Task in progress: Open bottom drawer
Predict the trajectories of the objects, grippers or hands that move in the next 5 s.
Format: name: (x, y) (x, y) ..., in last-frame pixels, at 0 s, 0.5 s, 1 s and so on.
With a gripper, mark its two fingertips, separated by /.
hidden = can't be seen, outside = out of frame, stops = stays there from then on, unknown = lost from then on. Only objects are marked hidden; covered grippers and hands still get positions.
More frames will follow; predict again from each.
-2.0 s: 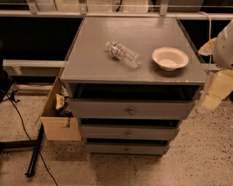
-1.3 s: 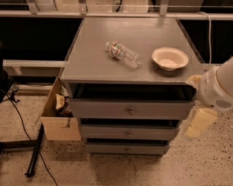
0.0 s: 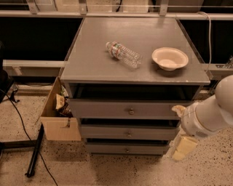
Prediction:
robot gripper with yellow fingers: (172, 108)/(174, 159) (166, 124)/(168, 173) (158, 141)/(159, 185) (157, 141)/(159, 185) (156, 144)/(158, 185) (155, 148)/(157, 185) (154, 150)/(156, 185) (154, 150)/(155, 185) (152, 150)/(154, 185) (151, 150)/(153, 184) (149, 147)/(151, 179)

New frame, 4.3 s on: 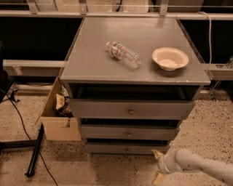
robot gripper with yellow fingers: (151, 150)/(154, 185) (150, 148)/(152, 181) (147, 145)/(149, 175) (147, 144)/(148, 175) (147, 143)/(147, 173) (146, 142)/(146, 171) (145, 139)/(145, 168) stops

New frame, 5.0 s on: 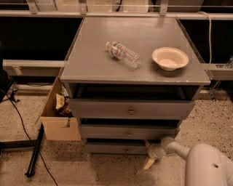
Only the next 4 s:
grey wooden drawer with knob: (127, 146) (127, 147) (127, 149) (127, 149) (127, 150) (127, 150) (127, 151) (127, 153) (127, 155)
robot gripper with yellow fingers: (145, 139)/(144, 169) (144, 141)/(144, 171) (144, 144)/(144, 173) (143, 146)/(144, 174) (143, 147)/(145, 175) (143, 148)/(145, 177) (143, 150)/(145, 179) (145, 154)/(146, 182) (148, 159)/(149, 185)

